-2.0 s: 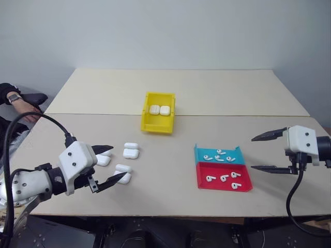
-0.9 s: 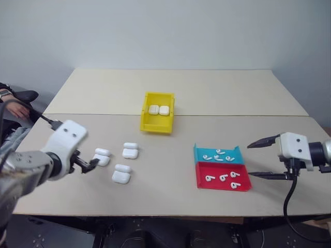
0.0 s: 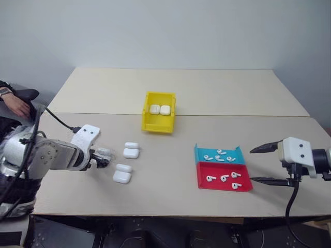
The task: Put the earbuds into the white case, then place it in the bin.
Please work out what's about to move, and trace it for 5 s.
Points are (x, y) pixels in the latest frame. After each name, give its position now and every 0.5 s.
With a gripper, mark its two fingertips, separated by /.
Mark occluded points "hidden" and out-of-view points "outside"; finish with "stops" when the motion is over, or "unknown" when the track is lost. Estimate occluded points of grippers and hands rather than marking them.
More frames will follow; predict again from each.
white earbud charging case: (102, 157) (102, 157) (102, 157) (102, 152) (96, 124) (154, 127) (160, 158) (159, 162) stops
left gripper: (92, 151)/(110, 162) (97, 150)/(114, 160) (97, 151)/(114, 160) (96, 147)/(112, 155) (89, 121)/(107, 129) (147, 120)/(163, 136) (155, 149)/(171, 168) (157, 153)/(171, 173) (157, 151)/(170, 172) stops
right gripper: (250, 152)/(249, 178) (251, 153)/(250, 179) (251, 152)/(250, 178) (252, 149)/(250, 175) (254, 138)/(249, 165) (241, 154)/(248, 181) (239, 174)/(244, 192) (236, 178)/(239, 193) (235, 179)/(237, 192) (234, 180)/(236, 191) (234, 181)/(234, 189)

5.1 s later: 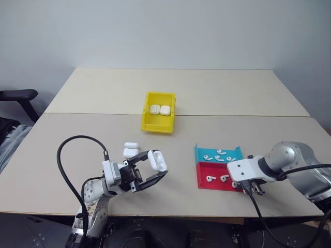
white earbud charging case: (157, 161) (157, 160) (168, 148) (175, 148) (178, 149) (179, 150) (176, 154) (168, 162) (166, 164) stops
white earbud: (236, 184) (236, 184) (223, 134) (204, 123) (188, 134) (182, 141) (179, 148) (170, 156) (168, 158) stops
left gripper: (155, 151)/(168, 171) (155, 150)/(168, 169) (166, 136)/(180, 161) (174, 135)/(187, 163) (178, 136)/(189, 165) (179, 137)/(191, 166) (175, 142)/(186, 169) (168, 150)/(177, 174) (166, 153)/(175, 176) stops
right gripper: (234, 181)/(234, 188) (234, 182)/(234, 188) (221, 130)/(220, 138) (200, 118)/(199, 129) (184, 128)/(184, 140) (178, 133)/(178, 148) (187, 128)/(187, 145) (211, 130)/(211, 142) (224, 143)/(228, 153) (224, 147)/(229, 157) (224, 152)/(229, 162)

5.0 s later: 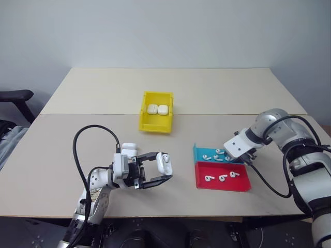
white earbud charging case: (164, 164) (164, 164) (164, 164) (165, 164) (169, 160) (182, 144) (191, 136) (192, 137) stops
white earbud: (166, 158) (166, 158) (166, 158) (167, 158) (170, 154) (185, 138) (194, 130) (195, 131) stops
white earbud: (231, 159) (231, 159) (230, 159) (229, 158) (230, 151) (234, 120) (224, 118) (202, 139) (197, 143) (199, 139) (198, 141)
left gripper: (164, 153)/(173, 176) (164, 153)/(173, 176) (164, 153)/(173, 176) (165, 153)/(174, 176) (168, 149)/(177, 173) (182, 132)/(192, 160) (191, 124)/(202, 152) (192, 125)/(203, 153) stops
right gripper: (224, 152)/(229, 162) (225, 153)/(228, 162) (226, 155)/(228, 161) (226, 155)/(228, 161) (227, 148)/(229, 154) (233, 115)/(231, 125) (224, 112)/(219, 124) (201, 133)/(198, 146) (195, 138)/(193, 150) (198, 133)/(195, 145) (196, 135)/(195, 148)

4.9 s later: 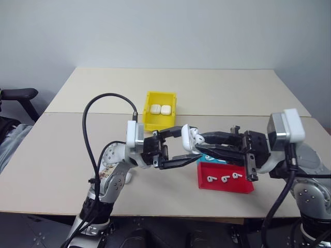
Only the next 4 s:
white earbud charging case: (191, 139) (191, 138) (193, 141) (201, 141) (192, 115) (184, 90) (168, 91) (163, 106) (159, 118)
left gripper: (191, 127)/(202, 156) (190, 127)/(201, 155) (194, 131)/(203, 156) (198, 129)/(209, 154) (188, 106)/(202, 125) (178, 82)/(194, 96) (156, 89)/(171, 100) (142, 110)/(155, 126) (123, 134)/(132, 153)
right gripper: (197, 134)/(194, 146) (193, 137)/(195, 158) (202, 114)/(201, 135) (180, 138)/(180, 141) (192, 130)/(192, 132) (204, 122)/(204, 124) (217, 128)/(217, 131) (232, 137)/(232, 140) (251, 150)/(251, 152)

